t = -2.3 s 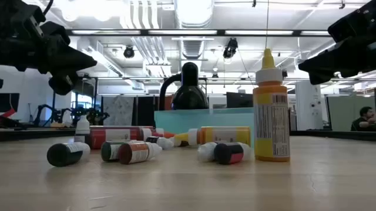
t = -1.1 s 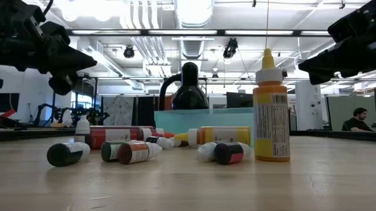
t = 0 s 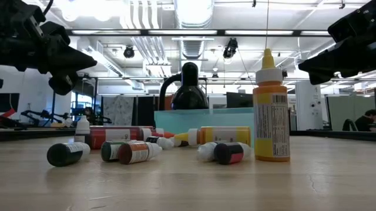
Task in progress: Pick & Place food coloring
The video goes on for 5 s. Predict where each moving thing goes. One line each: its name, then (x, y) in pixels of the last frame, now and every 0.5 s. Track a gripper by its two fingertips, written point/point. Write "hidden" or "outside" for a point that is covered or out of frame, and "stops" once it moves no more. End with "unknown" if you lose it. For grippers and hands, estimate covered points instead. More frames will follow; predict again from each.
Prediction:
robot's right gripper: (304, 65)/(300, 67) (304, 65)/(300, 67) (304, 65)/(300, 67) (304, 65)/(300, 67) (304, 65)/(300, 67) (304, 65)/(300, 67) (304, 65)/(300, 67) (302, 66)/(298, 66) (299, 62)/(297, 68) (287, 58)/(287, 63) (288, 40)/(288, 44)

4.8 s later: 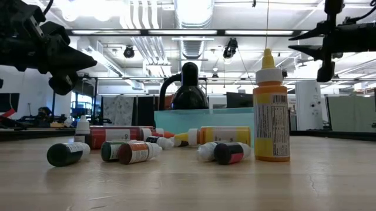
orange bottle with yellow nozzle: (271, 108) (271, 108) (271, 108) (271, 108) (271, 108) (271, 108) (271, 108) (271, 108) (271, 108) (270, 107) (266, 93)
robot's left gripper: (94, 71)/(94, 71) (94, 71)/(94, 71) (96, 66)/(96, 66) (101, 34)/(101, 34) (102, 59)/(102, 59) (100, 73)/(100, 73) stops
robot's right gripper: (287, 41)/(287, 46) (288, 39)/(288, 44) (281, 48)/(283, 60) (265, 45)/(269, 58) (263, 44)/(270, 56) (288, 33)/(289, 42) (313, 51)/(300, 62) (291, 58)/(267, 69) (277, 77)/(259, 84) (271, 86)/(261, 90) (271, 75)/(266, 79)

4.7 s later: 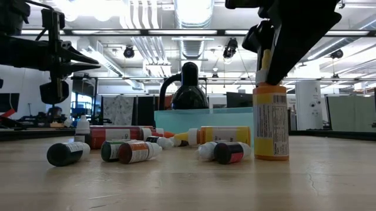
orange bottle with yellow nozzle: (270, 107) (262, 83) (257, 68) (260, 89) (264, 110) (265, 118) stops
robot's left gripper: (99, 73)/(99, 73) (99, 73)/(99, 73) (99, 74)/(99, 74) (99, 74)/(99, 74) (99, 74)/(99, 74) (99, 74)/(99, 74) (101, 68)/(101, 68) (102, 38)/(102, 38) (92, 42)/(92, 42) (94, 63)/(94, 62) (38, 41)/(24, 29)
robot's right gripper: (269, 87)/(261, 90) (268, 40)/(267, 46) (248, 67)/(253, 68) (255, 104)/(260, 104) (254, 104)/(260, 103) (262, 109)/(268, 108) (260, 102)/(269, 98) (234, 59)/(244, 63) (228, 30)/(243, 40) (235, 25)/(250, 38) (239, 25)/(249, 37)

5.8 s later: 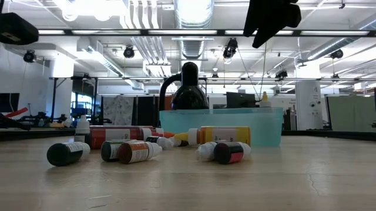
large green bottle: hidden hidden hidden hidden hidden hidden hidden (60, 85) (154, 88) (191, 104) (192, 119)
robot's left gripper: outside outside outside outside outside outside outside (107, 39)/(104, 33) (184, 59)/(187, 58) (194, 93)/(198, 93) (191, 106)/(196, 107)
robot's right gripper: (247, 38)/(255, 47) (247, 40)/(255, 49) (244, 40)/(253, 49) (238, 39)/(248, 48) (237, 39)/(247, 48) (237, 39)/(247, 48) (237, 39)/(247, 48) (257, 12)/(265, 22) (268, 14)/(276, 22) (274, 30)/(285, 38) (274, 35)/(288, 43)

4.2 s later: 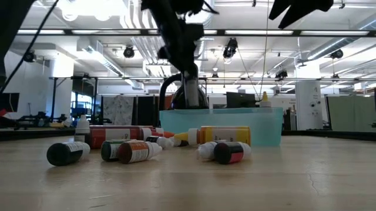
large green bottle: (191, 90) (191, 114) (192, 119) stops
red bottle with orange nozzle: (139, 135) (139, 135) (139, 135) (139, 135) (139, 135) (139, 135) (140, 135) (140, 135) (141, 135) (137, 111) (159, 0)
robot's left gripper: (190, 76)/(193, 76) (193, 103)/(197, 103) (191, 105)/(197, 106) (182, 80)/(187, 83) (109, 74)/(95, 68) (86, 96)/(70, 95) (127, 97)/(126, 96) (123, 128)/(117, 131) (131, 139)/(127, 143) (125, 115)/(123, 116) (156, 11)/(156, 0)
robot's right gripper: (271, 21)/(280, 29) (275, 34)/(287, 42) (274, 35)/(288, 43) (276, 38)/(289, 45) (278, 40)/(288, 47) (277, 37)/(286, 46) (274, 42)/(284, 50) (270, 49)/(281, 57) (269, 51)/(281, 58) (261, 38)/(271, 50) outside/(221, 7)

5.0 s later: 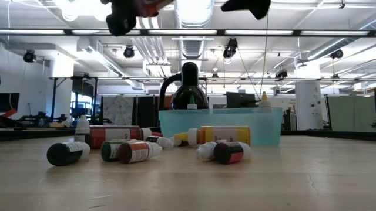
red bottle with orange nozzle: (159, 0) (178, 9) (188, 15) (194, 18) (195, 17) (197, 19) (199, 21) (199, 24) (205, 36) (231, 69) (266, 114)
robot's left gripper: (156, 11)/(156, 0) (174, 28)/(174, 21) (187, 34)/(188, 27) (188, 37)/(189, 30) (188, 36)/(189, 29) (193, 38)/(193, 31) (192, 40)/(193, 32) (192, 42)/(193, 34) (189, 49)/(192, 37) (154, 64)/(159, 53) (148, 72)/(153, 63)
robot's right gripper: outside/(221, 7) outside/(216, 5) outside/(213, 16) outside/(217, 17) (212, 0)/(214, 21) outside/(210, 20) (210, 5)/(213, 24) (211, 10)/(213, 20) (212, 13)/(214, 22) (245, 62)/(248, 66) (268, 97)/(271, 99)

